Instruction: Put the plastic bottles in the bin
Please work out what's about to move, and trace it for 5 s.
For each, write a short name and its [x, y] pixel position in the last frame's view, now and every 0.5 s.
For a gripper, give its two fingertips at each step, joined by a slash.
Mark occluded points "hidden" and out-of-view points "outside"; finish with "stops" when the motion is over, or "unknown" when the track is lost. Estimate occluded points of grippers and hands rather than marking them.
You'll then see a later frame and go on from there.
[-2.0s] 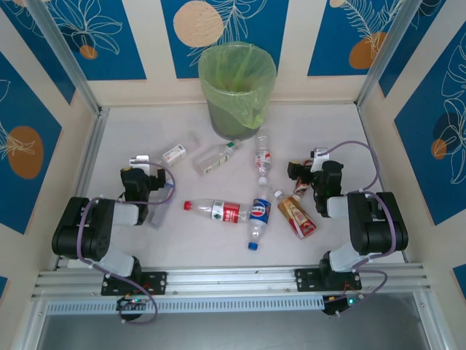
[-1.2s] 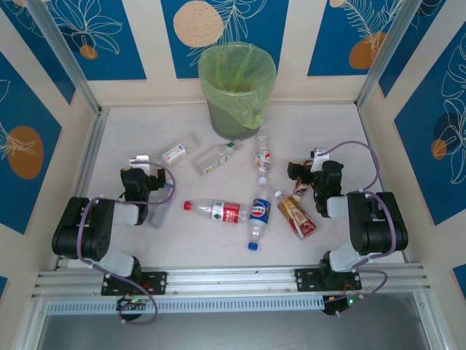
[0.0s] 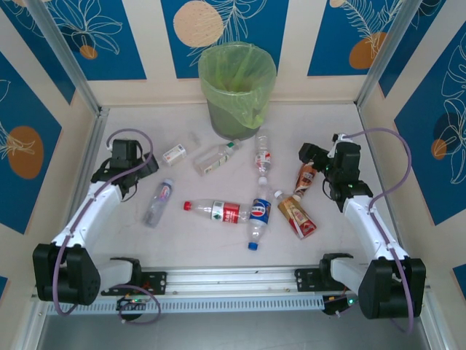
clear bottle with purple label: [158, 203] [159, 204] [164, 204] [165, 203] [166, 186] [176, 139] [194, 79] [220, 51] [230, 63] hidden hidden
robot's left gripper: [124, 173]/[149, 162] [142, 206]/[167, 197] [151, 212]/[174, 208] [157, 208]/[172, 207] [156, 193]/[171, 191] [168, 146]/[182, 143] [193, 81]/[206, 79] [220, 55]/[231, 54] [228, 68]/[240, 69] [227, 68]/[242, 69] [228, 67]/[247, 67]
robot's right gripper: [307, 147]/[330, 156] [307, 152]/[328, 165] [304, 152]/[325, 164] [302, 151]/[324, 163] [302, 150]/[323, 162] [304, 148]/[326, 160] [307, 151]/[330, 162] [308, 153]/[331, 164] [308, 157]/[331, 169] [307, 162]/[330, 174] [309, 166]/[332, 178]

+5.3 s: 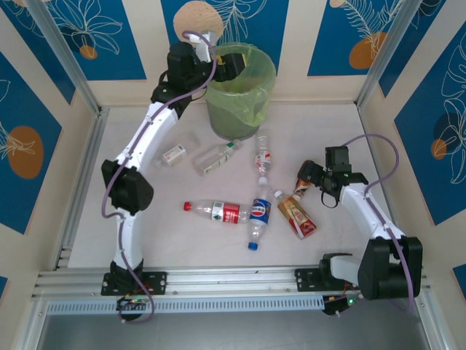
small brown coffee bottle: [305, 179] [305, 179] [304, 179] [302, 179] [304, 175] [303, 156] [285, 115] [265, 77] [252, 59] [249, 70] [245, 78]
robot's left gripper: [226, 60]/[245, 58] [210, 110]/[228, 110] [190, 133]/[211, 131] [174, 155]/[197, 149] [168, 163]/[190, 154] [166, 165]/[189, 156] [165, 170]/[188, 160] [167, 172]/[189, 161] stops
robot's right gripper: [306, 173]/[329, 184] [299, 171]/[320, 181] [295, 173]/[313, 181] [297, 175]/[309, 179] [299, 173]/[310, 178] [299, 153]/[310, 158] [283, 100]/[293, 104] [259, 68]/[268, 72] [247, 52]/[255, 56] [242, 65]/[252, 66] [238, 71]/[252, 70]

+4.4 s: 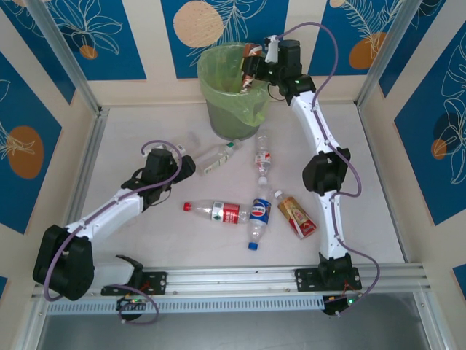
small brown coffee bottle: [250, 69] [246, 77] [242, 85] hidden hidden hidden hidden hidden hidden hidden hidden
robot's left gripper: [167, 174]/[189, 163] [168, 175]/[189, 164] [168, 176]/[190, 165] [166, 175]/[188, 165] [151, 153]/[176, 153] [157, 142]/[178, 153] [165, 144]/[181, 158] [174, 146]/[186, 158] [175, 146]/[185, 156] [176, 145]/[187, 153] [175, 143]/[187, 150]
robot's right gripper: [243, 63]/[252, 64] [238, 70]/[252, 69] [237, 75]/[252, 74] [237, 65]/[256, 65] [245, 78]/[270, 76] [274, 117]/[299, 119] [287, 130]/[313, 134] [289, 133]/[315, 137] [292, 132]/[319, 134] [291, 135]/[318, 137] [287, 136]/[312, 137]

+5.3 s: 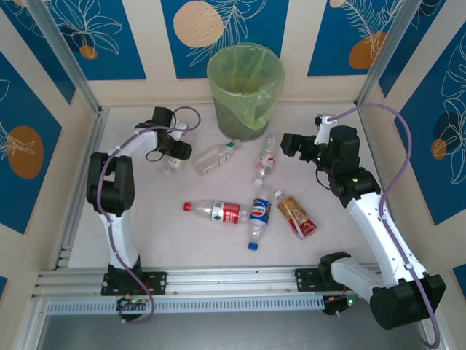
clear bottle with white label: [179, 153] [177, 139] [185, 119] [202, 91] [226, 63] [239, 61] [240, 68] [241, 70] [241, 71] hidden hidden
robot's left gripper: [174, 150]/[187, 154] [171, 138]/[185, 138] [178, 119]/[191, 116] [200, 86]/[213, 83] [222, 64]/[234, 62] [235, 57]/[247, 54] [236, 66]/[248, 65] [235, 67]/[248, 67] [233, 67]/[251, 67] [235, 69]/[254, 69] [229, 75]/[248, 74]
robot's right gripper: [287, 136]/[312, 137] [284, 136]/[308, 140] [287, 148]/[309, 158] [287, 148]/[309, 159] [288, 148]/[310, 160] [290, 155]/[311, 167] [290, 157]/[311, 168] [290, 157]/[311, 168] [290, 157]/[311, 169] [291, 157]/[311, 169] [292, 164]/[313, 175]

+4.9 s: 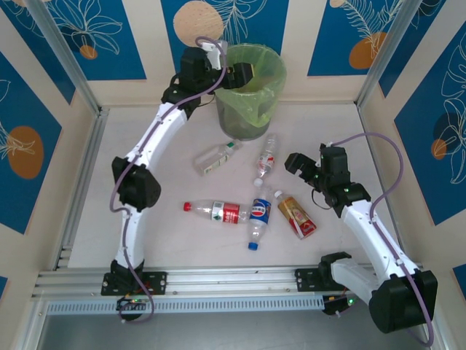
bottle with gold and red label: [296, 215] [296, 215] [296, 215] [294, 216] [294, 217] [297, 217] [299, 217] [299, 213] [296, 198] [285, 165] [270, 118]
robot's left gripper: [233, 70]/[252, 69] [216, 105]/[236, 105] [204, 122]/[225, 121] [202, 125]/[224, 124] [201, 126]/[222, 124] [198, 131]/[219, 129] [196, 132]/[218, 129] [195, 133]/[216, 129] [192, 137]/[213, 132] [188, 142]/[209, 135] [182, 147]/[202, 139]
robot's right gripper: [291, 160]/[313, 172] [293, 175]/[316, 187] [288, 202]/[313, 210] [280, 212]/[305, 217] [287, 213]/[311, 222] [287, 214]/[311, 224] [290, 217]/[308, 222] [290, 213]/[306, 218] [287, 196]/[303, 201] [274, 162]/[288, 168] [258, 112]/[271, 117]

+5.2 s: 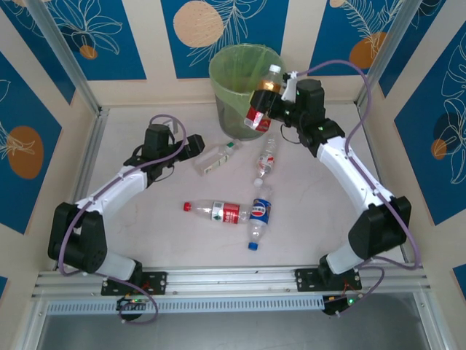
bottle with gold and red label: [264, 100] [262, 62] [264, 49] [262, 62] [259, 75] [257, 85] [255, 91] stops
robot's left gripper: [179, 150]/[200, 142] [175, 152]/[196, 145] [176, 155]/[197, 150] [177, 156]/[198, 151] [175, 156]/[196, 152] [173, 157]/[194, 153] [168, 164]/[190, 158] [174, 158]/[197, 157] [188, 150]/[210, 156] [209, 151]/[226, 163] [209, 153]/[222, 165]
robot's right gripper: [253, 96]/[266, 100] [251, 59]/[264, 63] [253, 46]/[266, 49] [255, 54]/[271, 51] [246, 69]/[264, 62] [250, 69]/[269, 63] [250, 65]/[271, 61] [257, 56]/[284, 53] [276, 119]/[301, 120] [289, 137]/[312, 143] [289, 137]/[312, 143]

